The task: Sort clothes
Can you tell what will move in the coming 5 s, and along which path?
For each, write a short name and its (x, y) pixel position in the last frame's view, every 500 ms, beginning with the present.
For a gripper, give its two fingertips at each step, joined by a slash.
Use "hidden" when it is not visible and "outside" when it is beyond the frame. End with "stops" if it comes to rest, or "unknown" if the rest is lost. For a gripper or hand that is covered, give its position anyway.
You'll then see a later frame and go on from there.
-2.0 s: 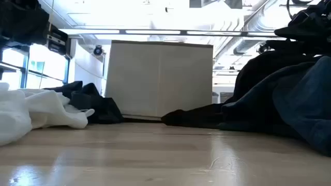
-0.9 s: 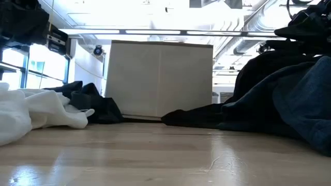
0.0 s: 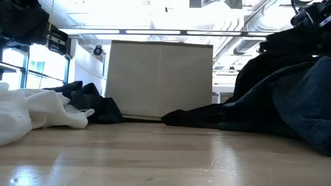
black shirt: (261, 93) (261, 93) (261, 93) (261, 93) (261, 93) (253, 82) (232, 55) (212, 27) (187, 36) (162, 54) hidden
robot's left gripper: (47, 16)/(46, 15) (53, 18)/(52, 17) (53, 18)/(53, 17) (53, 18)/(53, 17) (58, 20)/(57, 20) (68, 26)/(68, 26) stops
robot's right gripper: (263, 40)/(258, 45) (261, 13)/(257, 22) outside (258, 16)/(255, 25) (274, 18)/(268, 29) (273, 66)/(271, 74) (273, 103)/(273, 103) outside outside (165, 24)/(167, 26) (196, 4)/(197, 7)

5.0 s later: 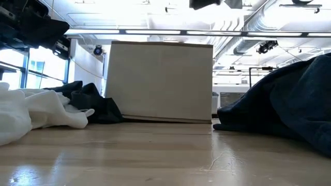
blue denim garment: (292, 104) (292, 104) (292, 104) (283, 98) (240, 44) (167, 1) hidden hidden hidden hidden hidden
robot's right gripper: (196, 4)/(197, 7) outside/(259, 0) (311, 52)/(300, 62) (312, 101)/(309, 102) outside outside (176, 14)/(178, 16) (189, 14)/(190, 17) (285, 35)/(278, 42) outside outside

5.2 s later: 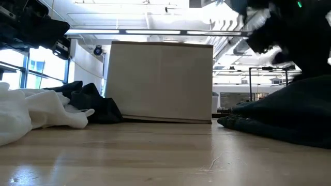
long black garment: (317, 85) (253, 49) (197, 46) hidden hidden hidden hidden hidden hidden hidden hidden
dark grey garment: (84, 103) (84, 103) (84, 103) (84, 103) (84, 103) (84, 103) (84, 103) (85, 104) (87, 103) (85, 84) (83, 65)
robot's left gripper: (69, 27)/(68, 26) (69, 27)/(68, 26) (68, 27)/(68, 26) (69, 27)/(68, 26) (68, 13)/(68, 13) outside (89, 29)/(89, 29) (84, 76)/(87, 76) (67, 112)/(70, 114) (66, 89)/(67, 89) (81, 34)/(81, 34)
robot's right gripper: (317, 77)/(315, 77) outside outside (169, 38)/(172, 40) (187, 38)/(187, 42) (214, 40)/(209, 42) (190, 58)/(190, 62) (186, 56)/(186, 62) stops

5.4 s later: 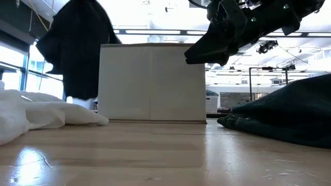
dark grey garment: (81, 50) (108, 40) (134, 30) (166, 36) hidden hidden hidden hidden hidden hidden hidden
robot's left gripper: outside outside outside outside (148, 35)/(148, 35) (138, 46)/(139, 46) (155, 18)/(159, 14) (165, 89)/(168, 88) (163, 83)/(166, 83) (143, 62)/(146, 62) (141, 109)/(145, 110)

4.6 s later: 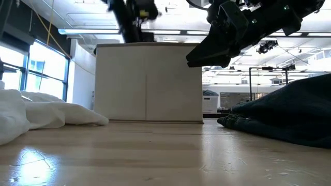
dark green-blue jeans: (293, 114) (293, 114) (293, 114) (293, 114) (293, 114) (288, 114) (268, 93) (238, 59) (208, 24) (188, 21) (174, 38)
cardboard box: (148, 83) (152, 83) (156, 84) (159, 84) (159, 84) (159, 84) (156, 83) (152, 83) (148, 83) stops
robot's left gripper: (139, 74)/(143, 74) (145, 107)/(148, 108) (149, 55)/(153, 54) (130, 28)/(132, 26) (117, 51)/(120, 51) (117, 51)/(120, 51) (117, 51)/(120, 50) (117, 50)/(120, 49) (130, 33)/(133, 31) outside outside
robot's right gripper: (187, 60)/(188, 65) (188, 61)/(189, 66) (189, 55)/(191, 60) (236, 3)/(232, 10) (252, 65)/(252, 70) (284, 112)/(276, 112) (255, 136)/(255, 136) (241, 6)/(241, 6) outside outside outside

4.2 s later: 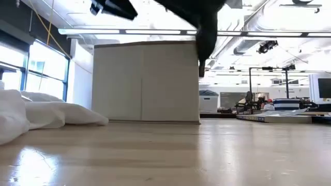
dark green-blue jeans: (197, 10) (183, 28) (169, 45) (157, 59) (156, 59) (160, 59) (163, 59) stops
cardboard box: (146, 83) (147, 82) (148, 82) (151, 82) (163, 83) (167, 82) (170, 82) stops
robot's left gripper: (134, 16)/(136, 13) outside outside outside outside (113, 0)/outside (111, 8)/(113, 4) (110, 7)/(113, 4) (109, 4)/(111, 0) stops
robot's right gripper: outside outside (162, 25)/(162, 25) (174, 90)/(174, 90) (176, 38)/(176, 38) (162, 83)/(163, 83) (167, 77)/(168, 77) (196, 38)/(196, 38) (220, 71)/(221, 71) (205, 67)/(206, 68) (194, 66)/(195, 66)

